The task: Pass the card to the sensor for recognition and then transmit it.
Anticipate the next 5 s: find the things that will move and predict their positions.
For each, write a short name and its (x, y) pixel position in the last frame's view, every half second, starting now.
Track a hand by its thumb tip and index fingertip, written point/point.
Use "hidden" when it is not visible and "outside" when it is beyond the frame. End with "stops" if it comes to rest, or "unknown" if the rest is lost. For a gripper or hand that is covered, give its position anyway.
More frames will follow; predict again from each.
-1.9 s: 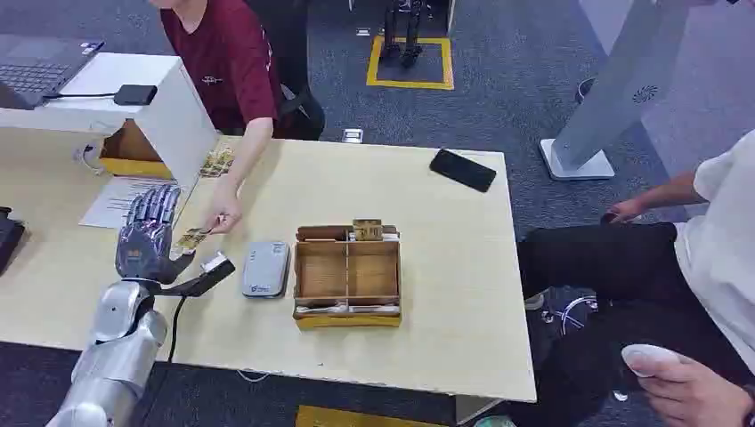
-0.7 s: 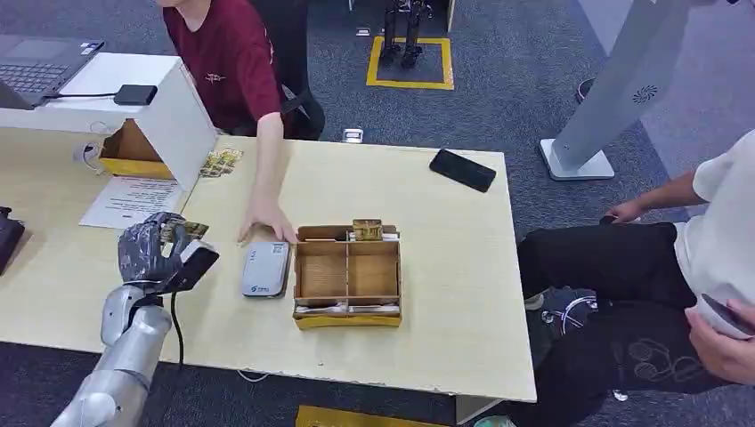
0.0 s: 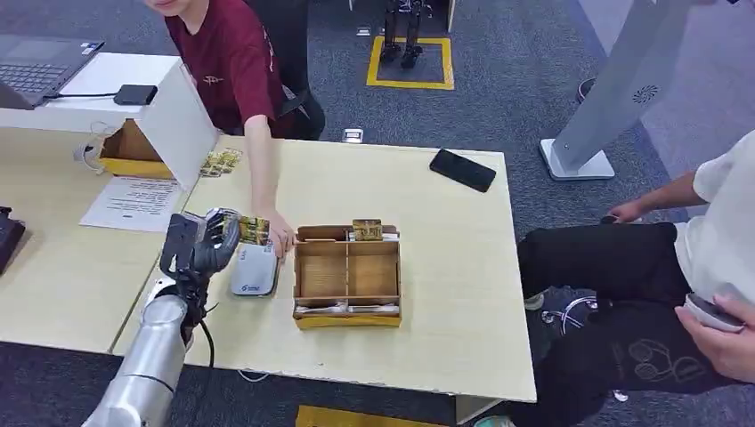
gold patterned card: (250, 229) (254, 249) (251, 247) (248, 247) (247, 252) (246, 257) (245, 259) (245, 259) (238, 267) (236, 273) (242, 276)
white handheld device: (714, 314) (695, 326) (687, 337) (681, 345) (674, 349) (668, 353) (664, 354) (662, 353) (662, 353) (669, 353) (680, 355)
robot hand: (235, 223)/(231, 215) (241, 241)/(238, 232) (238, 239)/(238, 232) (237, 240)/(238, 233) (236, 245)/(237, 237) (235, 250)/(235, 242) (235, 252)/(235, 244) (235, 252)/(235, 244) (233, 259)/(231, 250) (232, 264)/(228, 254) (234, 267)/(230, 255)
human hand on the left: (248, 242)/(278, 258) (247, 238)/(287, 250) stops
human hand, near on the right: (715, 297)/(676, 309) (692, 309)/(659, 323) (684, 320)/(654, 336) (677, 329)/(648, 346) (669, 334)/(643, 352) (662, 339)/(639, 357) (657, 341)/(635, 360) (655, 339)/(634, 359) (655, 338)/(634, 358) (664, 339)/(638, 356) (680, 342)/(647, 355)

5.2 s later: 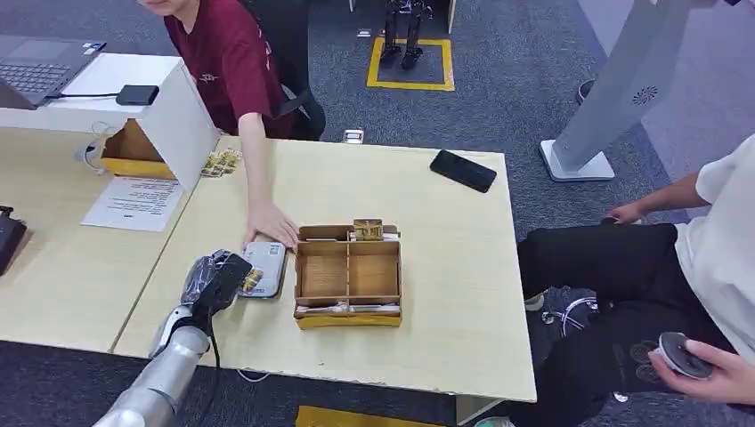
gold patterned card: (244, 277) (233, 260) (222, 242) (208, 226) (195, 222) (199, 258) (181, 288) hidden hidden hidden hidden
white handheld device: (684, 355) (686, 341) (687, 327) (688, 323) (687, 329) (684, 332) (687, 332) (687, 332) (687, 331) (706, 311) (741, 281)
robot hand: (235, 268)/(230, 256) (222, 253)/(216, 244) (209, 239)/(203, 231) (194, 225)/(186, 219) (173, 208)/(156, 194) (182, 206)/(130, 178) (192, 209)/(106, 174) (193, 209)/(108, 176) (193, 210)/(111, 178) (200, 211)/(120, 176) (217, 215)/(140, 172)
human hand on the left: (244, 248)/(291, 248) (236, 237)/(267, 240) (227, 227)/(243, 231) (215, 216)/(222, 222) (208, 192)/(205, 213) (228, 187)/(214, 217) (230, 196)/(217, 211) (232, 190)/(216, 202) (234, 184)/(216, 192) (216, 163)/(229, 175) (202, 165)/(211, 182)
human hand, near on the right: (687, 343)/(650, 354) (683, 327)/(656, 340) (679, 312)/(663, 326) (678, 305)/(667, 322) (676, 311)/(661, 331) (671, 311)/(657, 332) (674, 311)/(658, 331) (675, 311)/(659, 331) (676, 310)/(659, 331) (699, 294)/(683, 313) (741, 269)/(730, 289)

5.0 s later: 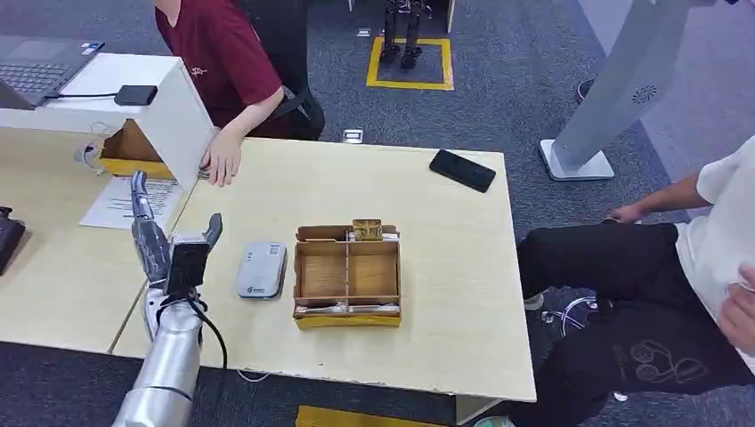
white handheld device: (741, 281) (749, 261) (725, 267) (715, 271) (703, 279) (700, 280) (700, 279) (705, 277) (706, 277) (711, 277) (713, 278)
robot hand: (217, 215)/(140, 172) (295, 277)/(245, 202) (329, 318)/(313, 256) (330, 334)/(342, 284) (328, 333)/(341, 282) (319, 326)/(329, 272) (310, 320)/(316, 263) (310, 322)/(313, 264) (314, 323)/(307, 261) (316, 324)/(307, 260) (313, 318)/(310, 276)
human hand, near on the right: (741, 269)/(730, 289) (737, 249)/(731, 274) (710, 256)/(708, 280) (697, 262)/(700, 285) (683, 272)/(689, 294) (679, 273)/(685, 295) (679, 272)/(686, 294) (686, 269)/(692, 291) (688, 271)/(693, 290) stops

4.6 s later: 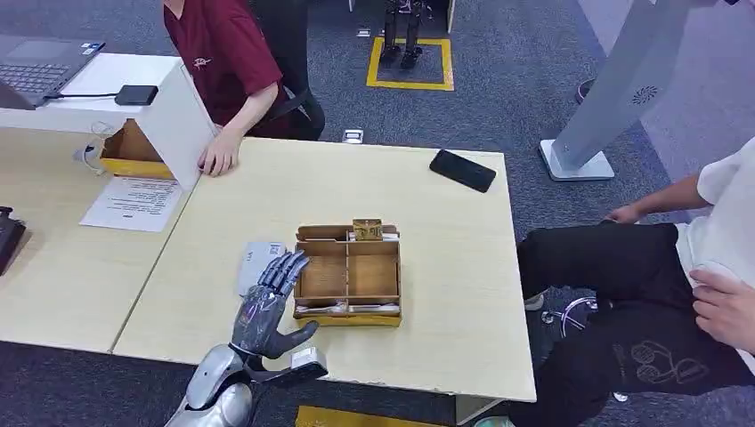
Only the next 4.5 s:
gold patterned card: (316, 307) (316, 307) (316, 306) (315, 304) (313, 296) (292, 243) (240, 177) (204, 147) (203, 156) (205, 159)
white handheld device: (711, 277) (713, 279) (714, 280) hidden hidden hidden (745, 269) (741, 272) (744, 270) (751, 268)
robot hand: (316, 324)/(307, 259) (312, 317)/(311, 279) (309, 311)/(313, 293) (307, 308)/(310, 297) (306, 299)/(306, 288) (277, 245)/(277, 234) (224, 179)/(224, 169) (195, 151)/(192, 140) (196, 159)/(194, 148) (199, 164)/(197, 152)
human hand on the left: (198, 164)/(204, 172) (198, 164)/(204, 172) (199, 162)/(205, 172) (203, 155)/(207, 171) (215, 146)/(218, 159) (240, 140)/(231, 151) (249, 134)/(218, 142) (225, 145)/(205, 150) (215, 149)/(208, 162) (217, 152)/(209, 166)
human hand, near on the right: (691, 274)/(694, 291) (692, 274)/(694, 292) (706, 269)/(707, 287) (748, 250)/(744, 271) outside outside (739, 269)/(729, 292) (732, 274)/(724, 295) (737, 270)/(729, 291) (746, 267)/(736, 287)

